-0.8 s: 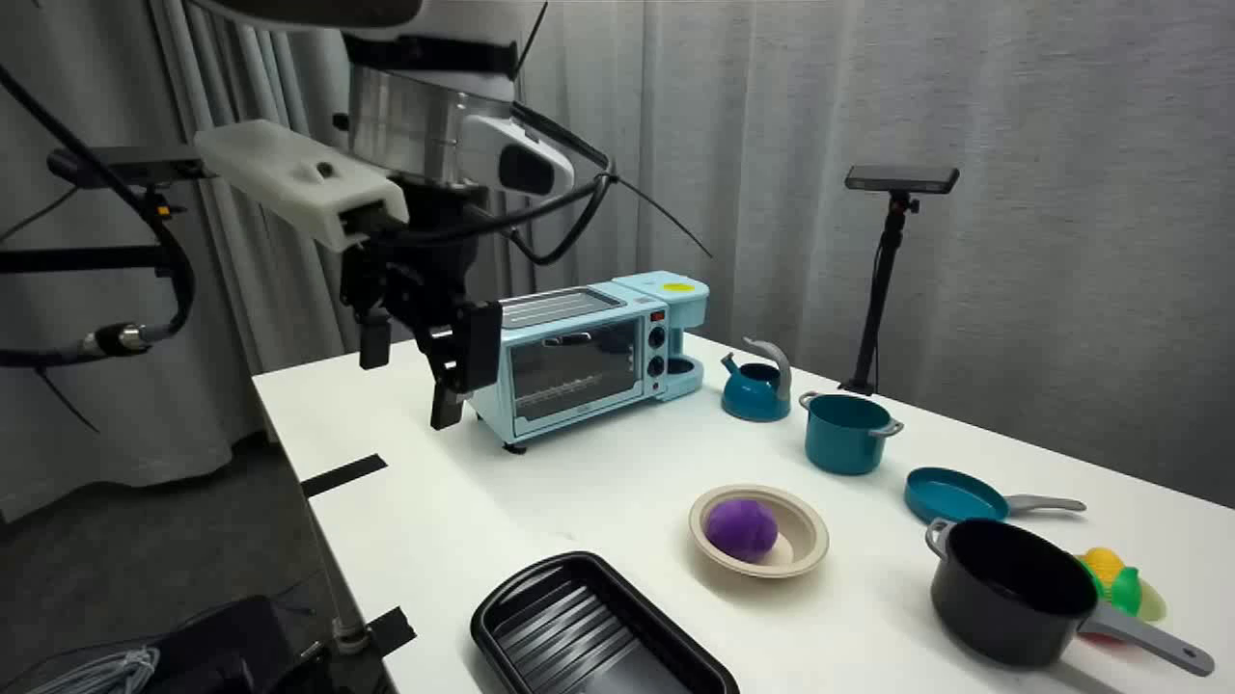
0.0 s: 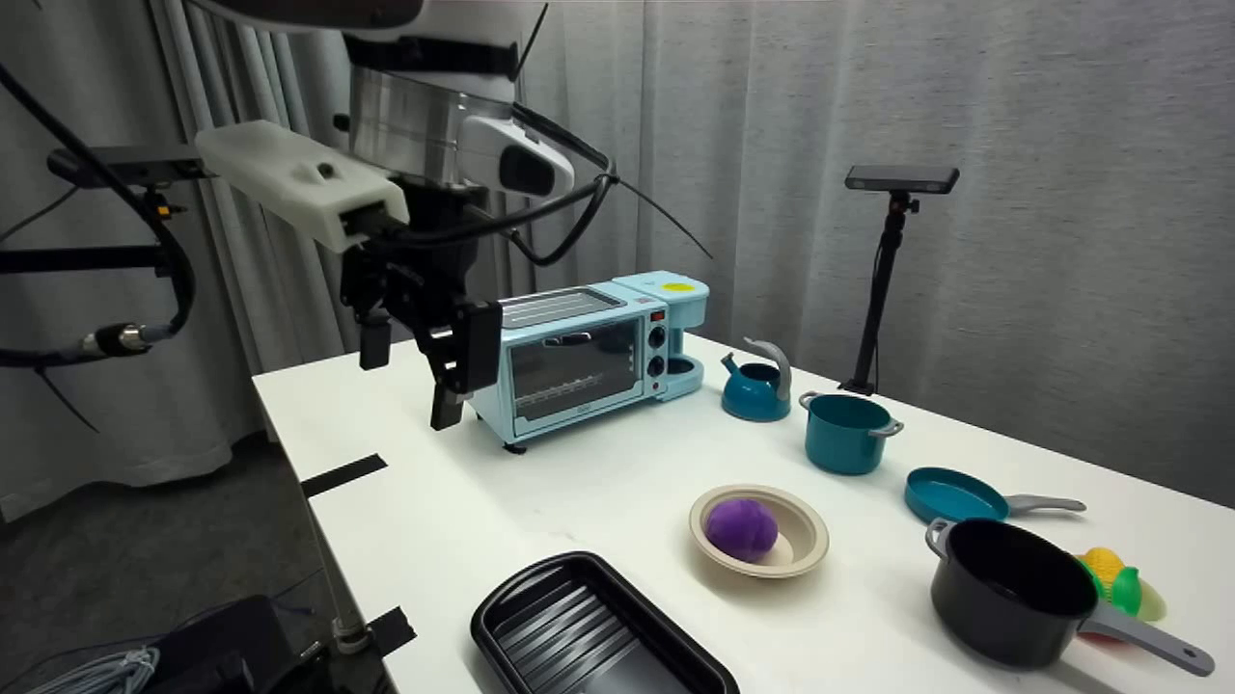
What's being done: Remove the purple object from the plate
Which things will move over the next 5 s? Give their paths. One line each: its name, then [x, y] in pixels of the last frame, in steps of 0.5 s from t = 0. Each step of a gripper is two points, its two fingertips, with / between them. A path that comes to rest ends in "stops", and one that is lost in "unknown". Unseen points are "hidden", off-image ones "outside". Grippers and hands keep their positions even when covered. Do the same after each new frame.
gripper: [445, 424]/[379, 371] [445, 424]/[379, 371] [479, 334]/[406, 291] [572, 190]/[481, 174] [578, 199]/[487, 181] [693, 286]/[609, 264] [769, 378]/[691, 342] [780, 388]/[701, 352] [762, 455]/[695, 416] [754, 513]/[692, 470] [775, 543]/[715, 498]

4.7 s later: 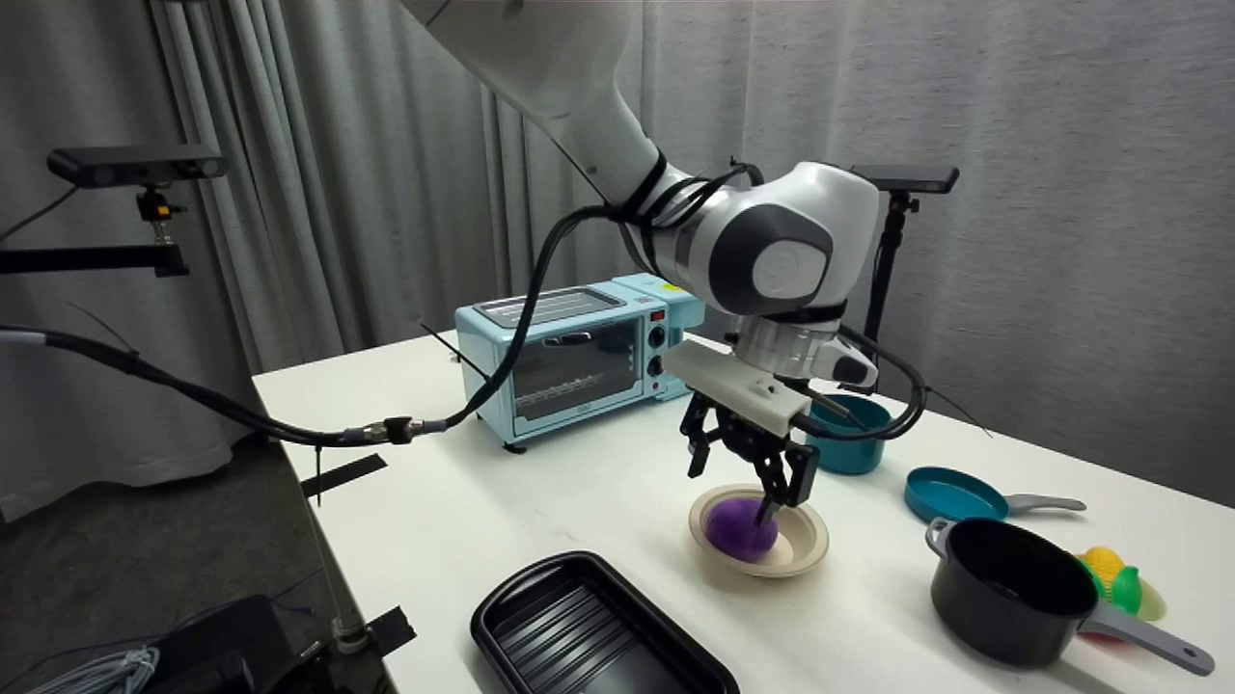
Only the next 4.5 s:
purple plush ball: [741, 528] [740, 500] [738, 472] [734, 439] [732, 415] [778, 505] [821, 588] [852, 639] [858, 658] [857, 659]
gripper: [759, 524]/[698, 480] [765, 553]/[715, 513] [739, 536]/[719, 519] [742, 449]/[728, 440] [737, 442]/[720, 434] [789, 539]/[770, 527] [837, 637]/[816, 620] outside/[838, 652] [910, 646]/[817, 581] [897, 594]/[805, 537]

